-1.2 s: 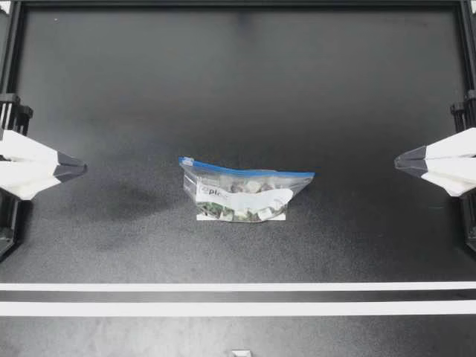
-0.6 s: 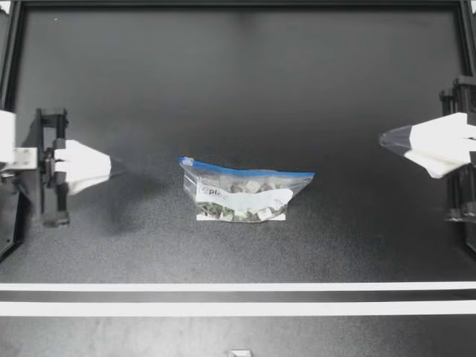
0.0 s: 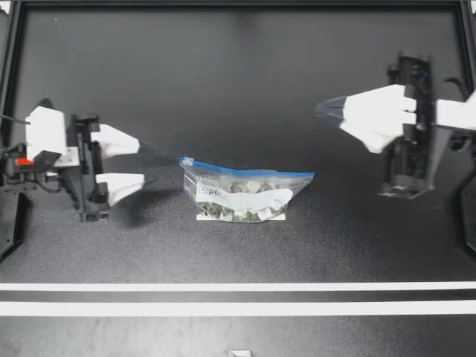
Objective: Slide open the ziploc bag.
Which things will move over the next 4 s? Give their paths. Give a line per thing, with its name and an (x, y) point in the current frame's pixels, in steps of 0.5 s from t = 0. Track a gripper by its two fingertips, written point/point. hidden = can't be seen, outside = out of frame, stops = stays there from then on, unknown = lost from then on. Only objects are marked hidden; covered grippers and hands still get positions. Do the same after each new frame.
left gripper: (158, 150)/(158, 179) (188, 163)/(191, 187) (190, 178)/(190, 181) (189, 178)/(189, 181) (189, 178)/(189, 181) (189, 179)/(189, 182) (190, 181)/(190, 184) (183, 180)/(183, 183) (182, 179)/(182, 182)
right gripper: (316, 107)/(316, 112) (259, 105)/(257, 121) (205, 127)/(202, 146) (186, 164)/(183, 183) (185, 170)/(184, 179) (205, 172)/(204, 177) (237, 173)/(237, 178) (274, 170)/(274, 175) (296, 171)/(296, 176)

